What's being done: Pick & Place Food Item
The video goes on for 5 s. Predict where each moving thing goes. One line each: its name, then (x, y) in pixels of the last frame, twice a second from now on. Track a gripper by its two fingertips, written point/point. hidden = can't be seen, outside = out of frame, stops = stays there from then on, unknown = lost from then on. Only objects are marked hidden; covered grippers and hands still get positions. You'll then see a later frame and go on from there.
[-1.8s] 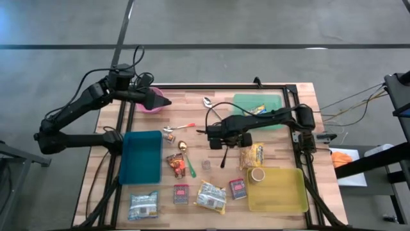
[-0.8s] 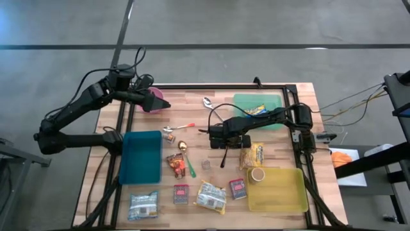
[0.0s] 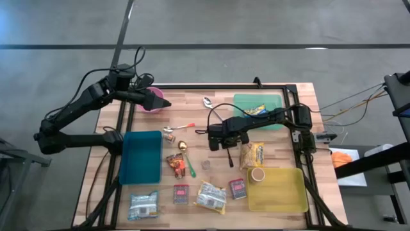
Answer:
black spoon: (228, 150) (217, 145) (207, 134) (197, 114) (199, 101) (198, 101) (193, 100) (189, 100) (181, 105) (158, 132) (150, 143)
robot's left gripper: (169, 103)/(171, 105) (169, 104)/(173, 104) (173, 101)/(176, 102) (180, 107)/(182, 112) (190, 112)/(195, 118) (198, 115)/(202, 119) (200, 118)/(200, 118) (197, 118)/(197, 118) (182, 121)/(182, 121) (148, 146)/(149, 146) (147, 162)/(147, 162)
robot's right gripper: (226, 145)/(226, 145) (213, 142)/(214, 141) (204, 133)/(204, 133) (196, 113)/(196, 113) (197, 99)/(197, 99) (197, 100)/(197, 99) (197, 100)/(197, 100) (195, 104)/(196, 103) (194, 105)/(199, 100) (197, 101)/(203, 96) (197, 100)/(203, 96)

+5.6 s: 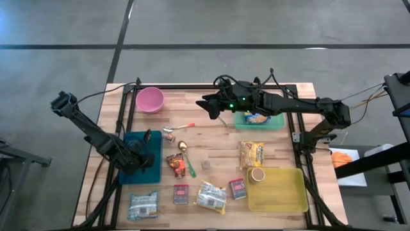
black spoon: (144, 151) (149, 156) (158, 155) stops
robot's left gripper: (146, 166)/(146, 166) (149, 170)/(149, 170) (155, 169)/(156, 169) (154, 169)/(156, 170) (155, 170)/(157, 170) (151, 170)/(159, 171) (158, 162)/(166, 162) (159, 158)/(166, 158) (165, 143)/(171, 144) stops
robot's right gripper: (196, 102)/(202, 98) (196, 102)/(202, 97) (197, 106)/(202, 102) (200, 110)/(206, 105) (200, 110)/(206, 105) (200, 110)/(206, 105) (212, 111)/(219, 107) (213, 113)/(221, 109) (210, 112)/(217, 107) stops

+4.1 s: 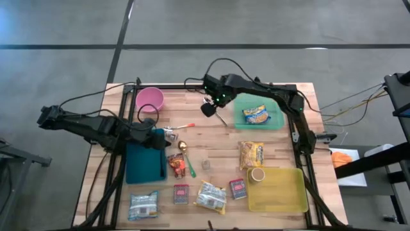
silver spoon: (215, 111) (215, 111) (215, 111) (215, 111) (215, 111) (215, 110) (215, 110) (211, 110) (201, 109) (191, 116) (186, 122)
robot's left gripper: (164, 143)/(171, 144) (164, 143)/(171, 144) (164, 143)/(171, 144) (164, 143)/(171, 145) (164, 143)/(171, 145) (165, 144)/(171, 145) (165, 144)/(171, 145) (165, 144)/(171, 145) (167, 134)/(173, 134) (174, 117)/(179, 117) (184, 118)/(188, 121)
robot's right gripper: (210, 111)/(218, 106) (207, 113)/(215, 107) (212, 113)/(217, 109) (211, 114)/(216, 111) (212, 117)/(219, 113) (217, 114)/(220, 112) (218, 113)/(218, 113) (214, 114)/(214, 113) (205, 112)/(205, 112) (194, 121)/(194, 121) (188, 127)/(188, 127)

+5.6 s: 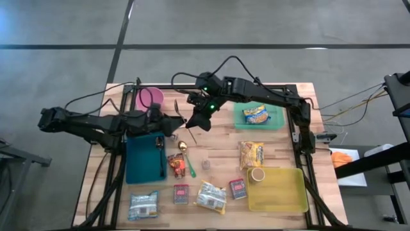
silver spoon: (184, 121) (187, 115) (185, 115) (182, 116) (181, 117) (180, 117) (180, 118) (179, 120) (169, 125) (163, 136) (157, 146)
robot's left gripper: (183, 118)/(187, 121) (182, 121)/(185, 123) (182, 115)/(184, 119) (181, 110)/(184, 114) (182, 109)/(184, 114) (183, 113)/(183, 113) (183, 113)/(183, 113) (183, 116)/(183, 116) (167, 123)/(167, 124) (156, 139)/(157, 139) (154, 147)/(155, 147)
robot's right gripper: (187, 126)/(187, 125) (189, 120)/(189, 119) (189, 120)/(189, 120) (185, 122)/(185, 122) (183, 123)/(183, 123) (182, 123)/(182, 123) (182, 124)/(182, 123) (182, 127)/(183, 122) (192, 136)/(193, 128) (203, 157)/(199, 147) (207, 161)/(203, 151)

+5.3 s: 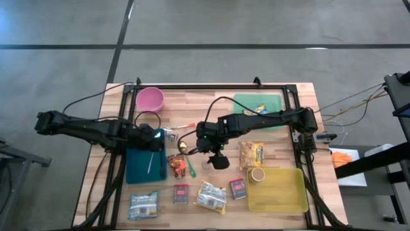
silver spoon: (154, 152) (154, 153) (154, 155) (154, 158) (155, 162) stops
robot's left gripper: (155, 148)/(155, 148) (155, 150)/(156, 150) (157, 151)/(158, 151) (156, 152)/(159, 152) (157, 154)/(164, 155) (161, 146)/(168, 149) (163, 141)/(167, 147) (159, 139)/(163, 147) stops
robot's right gripper: (208, 163)/(204, 153) (205, 163)/(202, 153) (203, 163)/(200, 152) (203, 161)/(199, 151) (207, 164)/(203, 154) (207, 165)/(204, 155) (202, 165)/(199, 154) (201, 161)/(201, 151) (204, 165)/(204, 154) (204, 171)/(202, 160) (205, 171)/(203, 160)

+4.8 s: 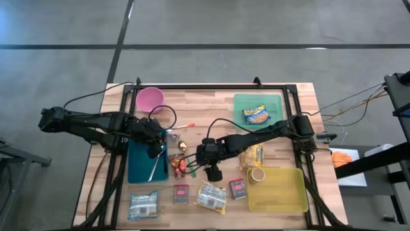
robot's right gripper: (204, 170)/(203, 159) (206, 171)/(204, 160) (207, 171)/(206, 160) (207, 170)/(206, 161) (207, 169)/(206, 162) (206, 167)/(206, 160) (212, 158)/(214, 152) (234, 153)/(237, 147) (262, 158)/(266, 155) (275, 167)/(279, 163) (272, 175)/(277, 171)

